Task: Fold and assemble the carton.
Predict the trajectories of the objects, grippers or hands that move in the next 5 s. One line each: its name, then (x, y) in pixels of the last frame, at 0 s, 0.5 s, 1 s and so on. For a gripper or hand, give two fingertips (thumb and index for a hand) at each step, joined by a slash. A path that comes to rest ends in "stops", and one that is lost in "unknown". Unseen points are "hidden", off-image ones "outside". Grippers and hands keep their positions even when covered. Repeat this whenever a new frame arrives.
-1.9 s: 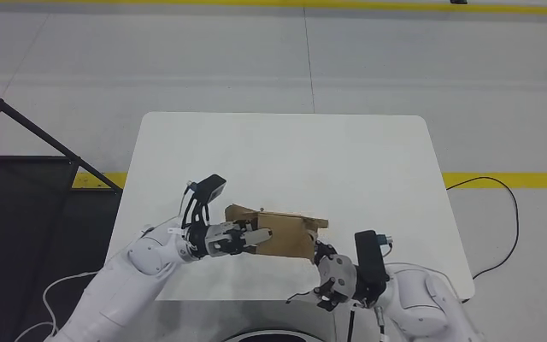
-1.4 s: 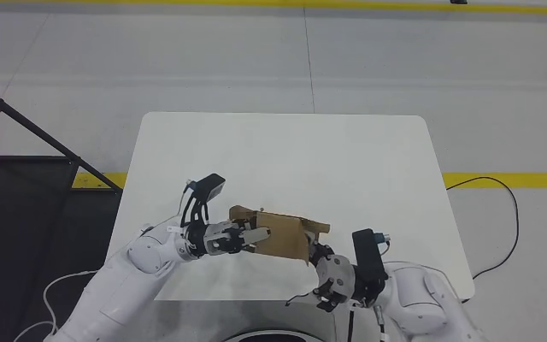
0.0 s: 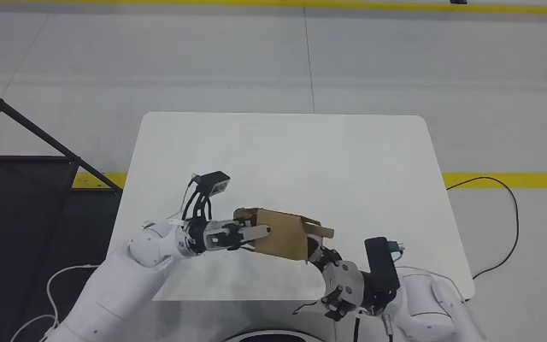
robot's right gripper: (297, 318)/(297, 238) (323, 332)/(315, 241) (348, 302)/(341, 220) (347, 303)/(340, 220) (341, 294)/(331, 213) (316, 317)/(312, 229) (299, 320)/(299, 234) (285, 311)/(287, 231) (271, 313)/(276, 235) (264, 309)/(271, 234) (281, 315)/(279, 237)

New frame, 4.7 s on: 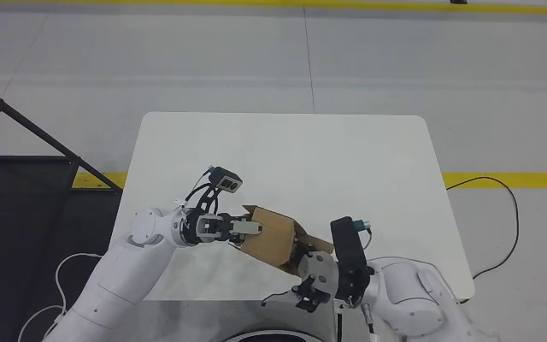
robot's right gripper: (265, 308)/(271, 234) (299, 312)/(293, 232) (330, 310)/(318, 228) (333, 330)/(309, 251) (304, 318)/(288, 247) (289, 309)/(277, 243) (286, 301)/(275, 239) (299, 294)/(285, 233) (314, 297)/(294, 234) (334, 302)/(305, 236) (323, 302)/(298, 240)

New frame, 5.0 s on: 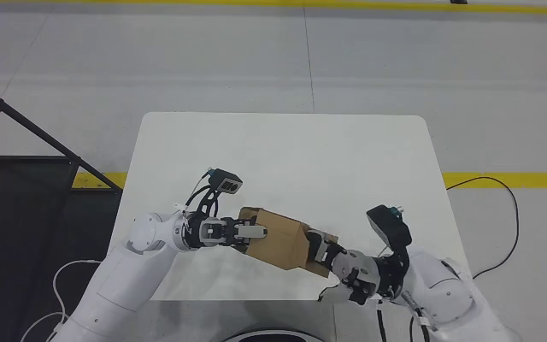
brown cardboard carton: (282, 240) (282, 236) (281, 232) stops
robot's left gripper: (268, 230)/(268, 230) (268, 230)/(268, 230) (270, 222)/(269, 222) (268, 220)/(267, 220) (269, 220)/(269, 220) (271, 220)/(270, 220) (274, 221)/(274, 221) (276, 222)/(275, 222) stops
robot's right gripper: (323, 302)/(298, 240) (322, 300)/(298, 235) (361, 324)/(332, 237) (375, 282)/(358, 218) (356, 243)/(347, 207) (329, 258)/(323, 218) (322, 270)/(320, 224) (309, 275)/(315, 227) (312, 272)/(316, 225) (311, 256)/(314, 226) (318, 246)/(319, 224)

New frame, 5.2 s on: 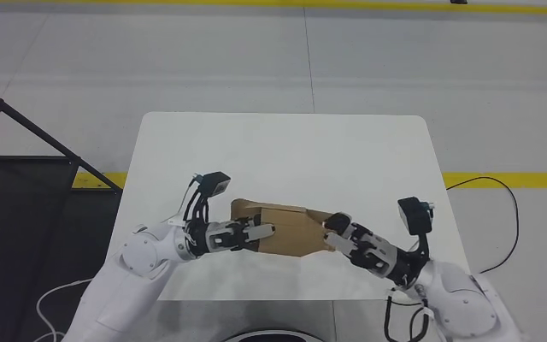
brown cardboard carton: (281, 228) (280, 230) (281, 232) (280, 234) (278, 235) stops
robot's left gripper: (276, 226)/(275, 227) (273, 230)/(273, 230) (273, 234)/(273, 234) stops
robot's right gripper: (326, 239)/(326, 219) (337, 234)/(338, 215) (328, 234)/(332, 217) (318, 243)/(321, 225) (311, 246)/(314, 229) (306, 245)/(310, 230) (301, 246)/(304, 232) (301, 248)/(304, 232) (300, 250)/(304, 234) (304, 253)/(309, 229) (308, 255)/(312, 230)

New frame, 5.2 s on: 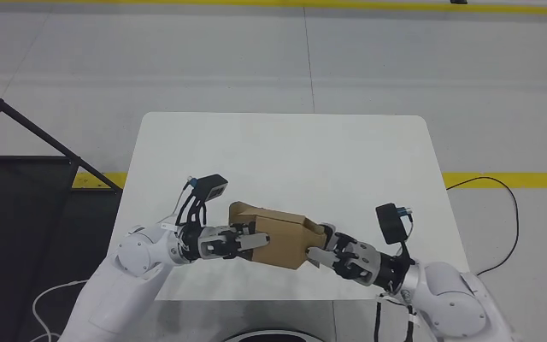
robot's right gripper: (307, 253)/(311, 231) (301, 253)/(305, 233) (297, 255)/(301, 234) (297, 254)/(299, 234) (302, 246)/(304, 233) (305, 239)/(305, 234) (304, 239)/(305, 230) (306, 235)/(307, 231) (304, 236)/(305, 234) (297, 238)/(297, 238) (291, 242)/(291, 241)

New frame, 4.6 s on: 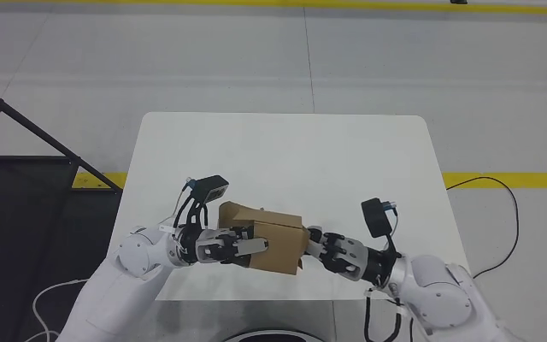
brown cardboard carton: (268, 238) (268, 239) (268, 239) (268, 235) (265, 232) (259, 229) (253, 225) (250, 218) (249, 216) (249, 220) (248, 213)
robot's left gripper: (270, 241)/(269, 242) (270, 242)/(270, 242) (270, 240)/(270, 241) (266, 235)/(266, 235) (263, 227)/(263, 227) (260, 229)/(259, 229) (253, 222)/(253, 223) (254, 222)/(253, 222) (262, 224)/(261, 224) (265, 237)/(265, 238) (264, 235)/(264, 236)
robot's right gripper: (296, 239)/(296, 239) (289, 242)/(289, 242) (286, 241)/(286, 240) (296, 241)/(297, 239) (306, 245)/(307, 237) (312, 253)/(312, 253) (320, 257)/(320, 249) (328, 290)/(327, 230) (323, 278)/(326, 223) (330, 261)/(337, 213) (330, 261)/(337, 213)

